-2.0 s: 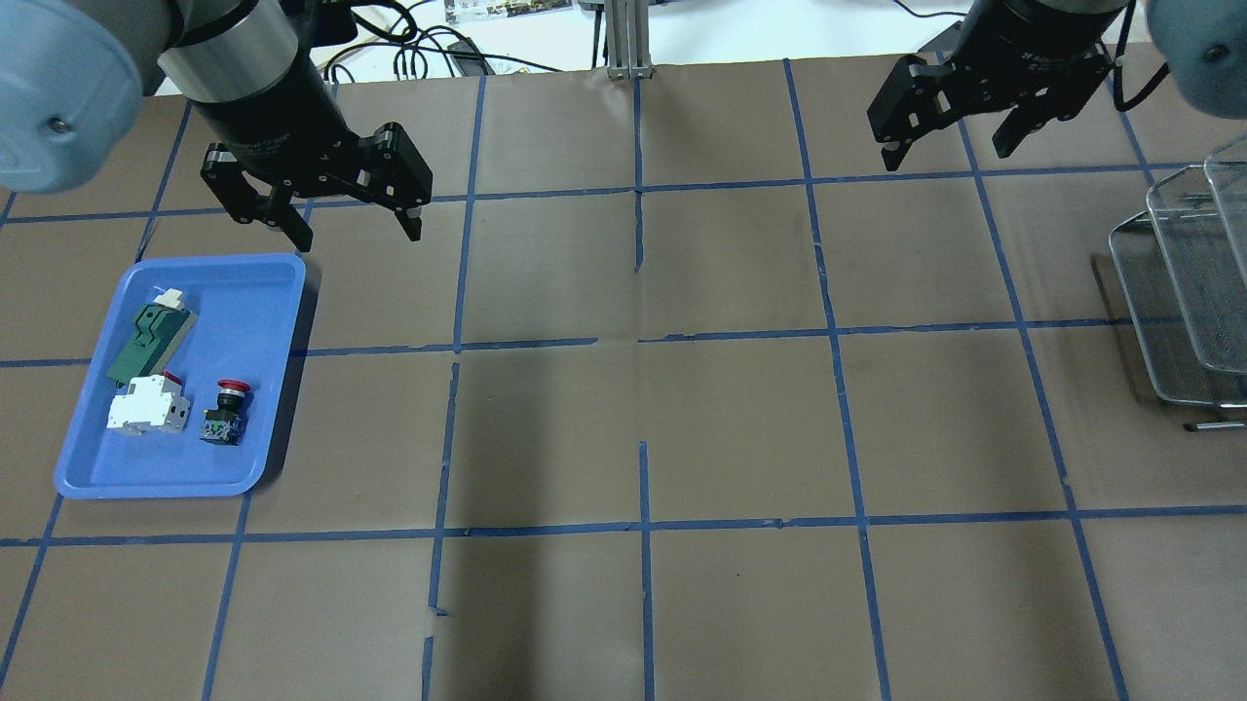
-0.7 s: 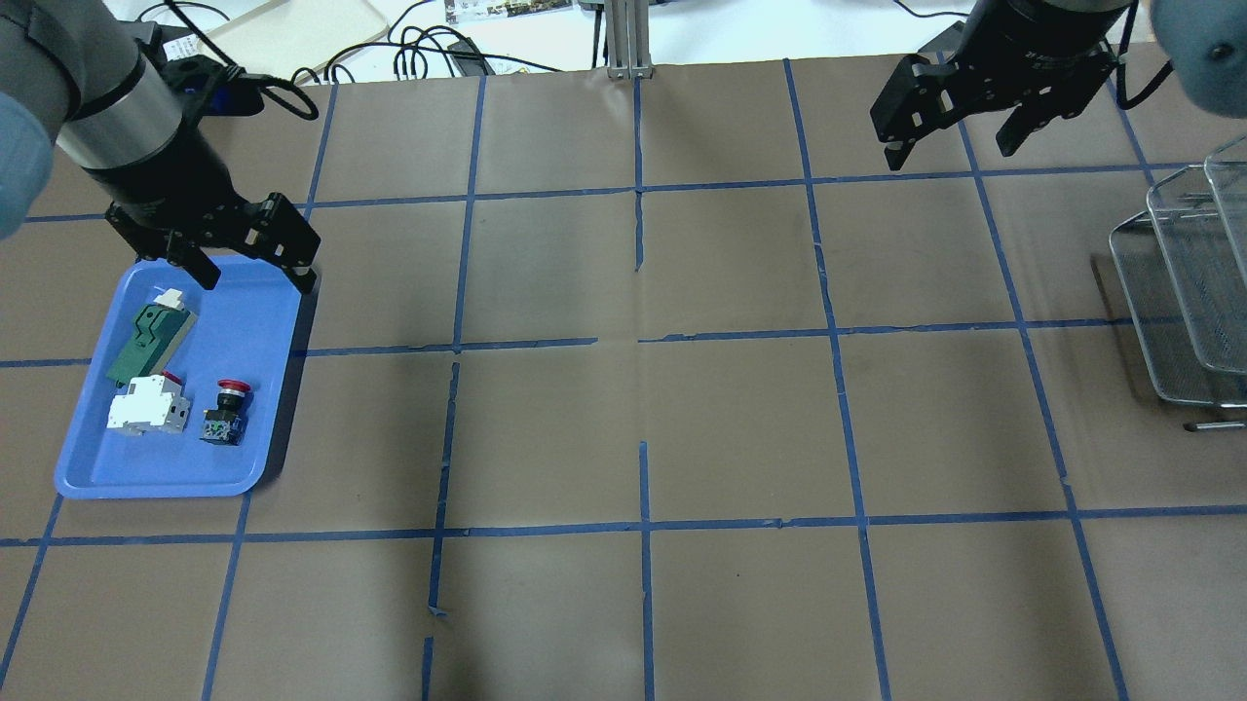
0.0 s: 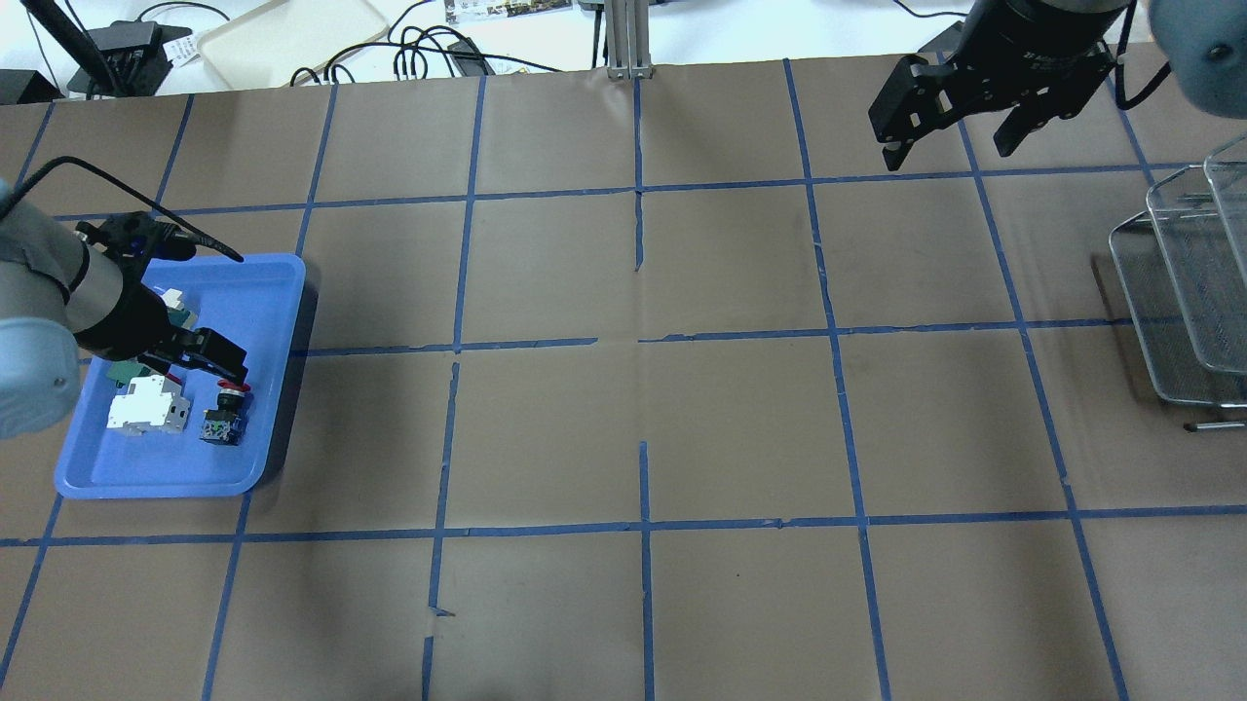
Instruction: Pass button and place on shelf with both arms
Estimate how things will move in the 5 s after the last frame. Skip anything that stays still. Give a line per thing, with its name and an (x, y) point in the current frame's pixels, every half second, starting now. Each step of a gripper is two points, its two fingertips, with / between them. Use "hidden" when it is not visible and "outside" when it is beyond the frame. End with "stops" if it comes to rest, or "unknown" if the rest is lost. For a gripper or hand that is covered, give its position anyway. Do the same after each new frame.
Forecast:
red-capped push button: (226, 413) (226, 413) (226, 413) (226, 413) (226, 413) (226, 413) (223, 408) (211, 380) (207, 291) (288, 226) (426, 208)
robot's left gripper: (171, 367)/(241, 376) (186, 412)/(252, 419) (187, 425)/(251, 428) (172, 428)/(237, 426) (178, 431)/(243, 429) (192, 438)/(247, 437) (208, 436)/(239, 436) (193, 402)/(222, 405) (178, 316)/(203, 327) (255, 244)/(272, 266) (415, 213)/(422, 243)

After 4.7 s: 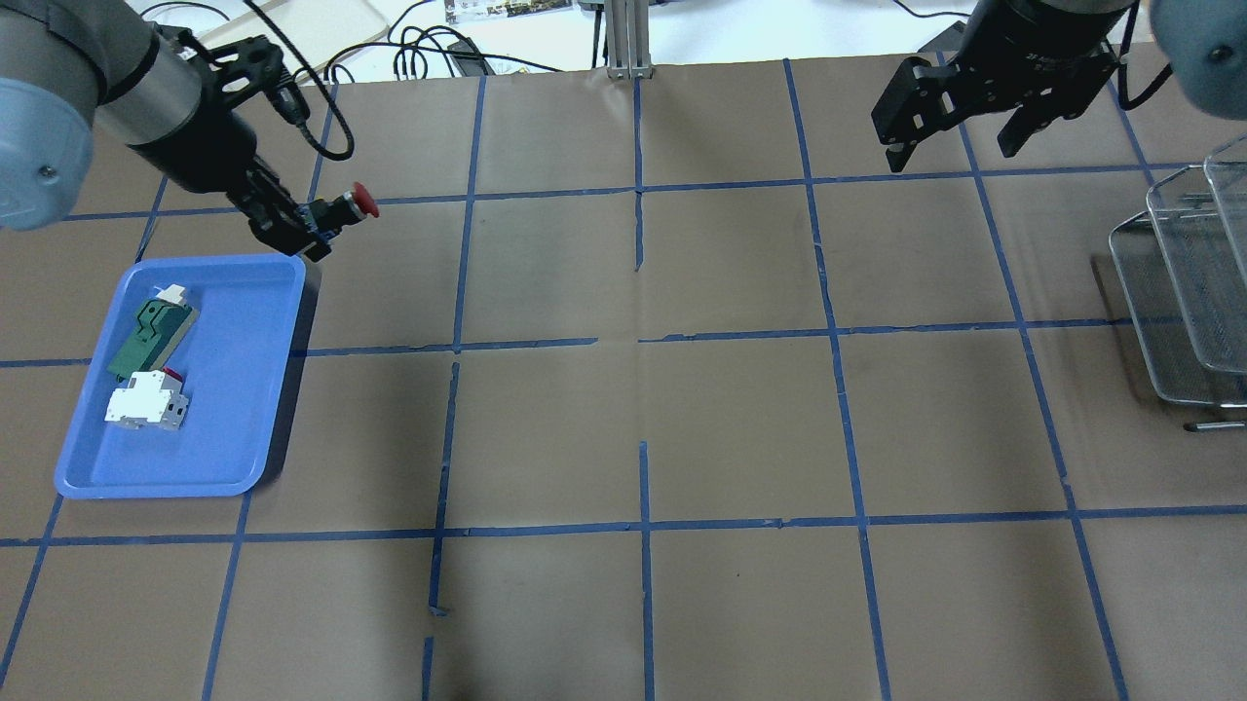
red-capped push button: (337, 214) (475, 204) (560, 223) (602, 231) (636, 239) stops
robot's left gripper: (311, 230)/(325, 255) (460, 206)/(464, 239) (549, 223)/(548, 258) (591, 236)/(593, 270) (624, 242)/(626, 277) stops
robot's right gripper: (898, 164)/(1001, 150) (901, 174)/(1004, 159) (910, 190)/(1009, 166) (951, 188)/(1053, 164) (859, 172)/(948, 165) (720, 206)/(791, 190) (668, 261)/(734, 214) (677, 270)/(728, 201) (690, 285)/(711, 198) (674, 297)/(676, 220) (683, 307)/(682, 217)

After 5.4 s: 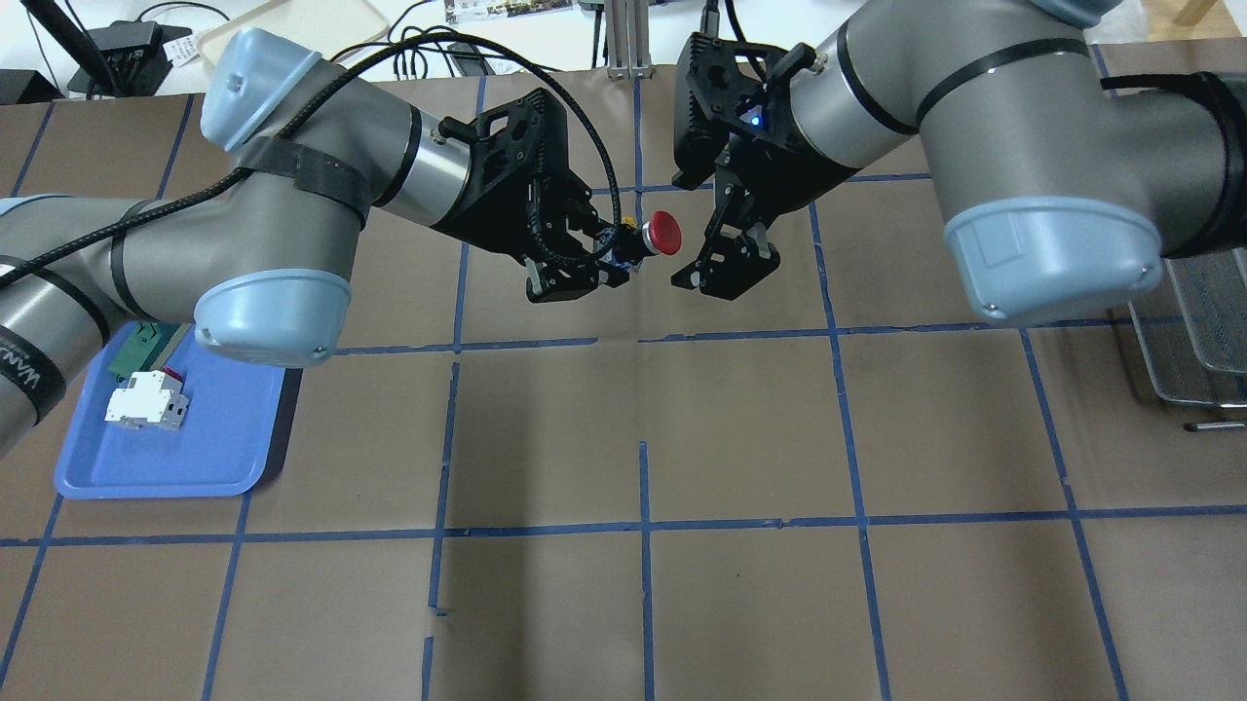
red-capped push button: (639, 241) (639, 241) (639, 241) (639, 241) (637, 241) (636, 240) (635, 240) (636, 239) (741, 204) (926, 160) (1214, 130)
robot's left gripper: (623, 243)/(626, 279) (623, 243)/(626, 279) (623, 243)/(626, 279) (623, 243)/(626, 279) (623, 243)/(625, 279) (622, 242)/(625, 278) (621, 238)/(624, 274) (598, 221)/(609, 283) (557, 214)/(578, 288) (477, 219)/(524, 279) (390, 231)/(470, 264)
robot's right gripper: (681, 282)/(682, 192) (674, 272)/(676, 185) (671, 276)/(673, 192) (665, 281)/(667, 200) (653, 281)/(655, 207) (645, 270)/(646, 228) (645, 267)/(647, 231) (644, 263)/(646, 230) (685, 247)/(689, 213) (942, 168)/(955, 138) (1245, 144)/outside

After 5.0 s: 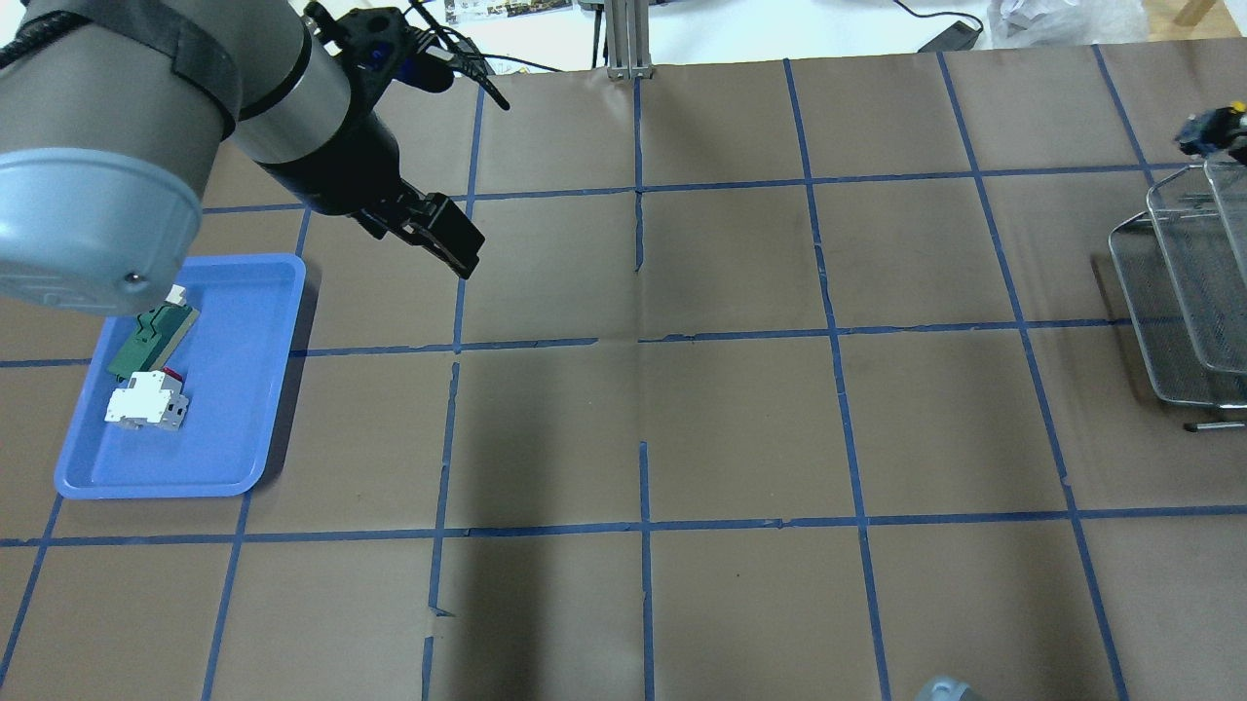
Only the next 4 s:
robot's left gripper: (393, 231)/(471, 267) (351, 229)/(447, 240) (339, 242)/(437, 253) (343, 253)/(440, 265) stops
robot's right gripper: (1230, 140)/outside outside outside outside outside (1177, 202)/outside (970, 190)/(1075, 172) (898, 204)/(1009, 209) (907, 184)/(1017, 192)

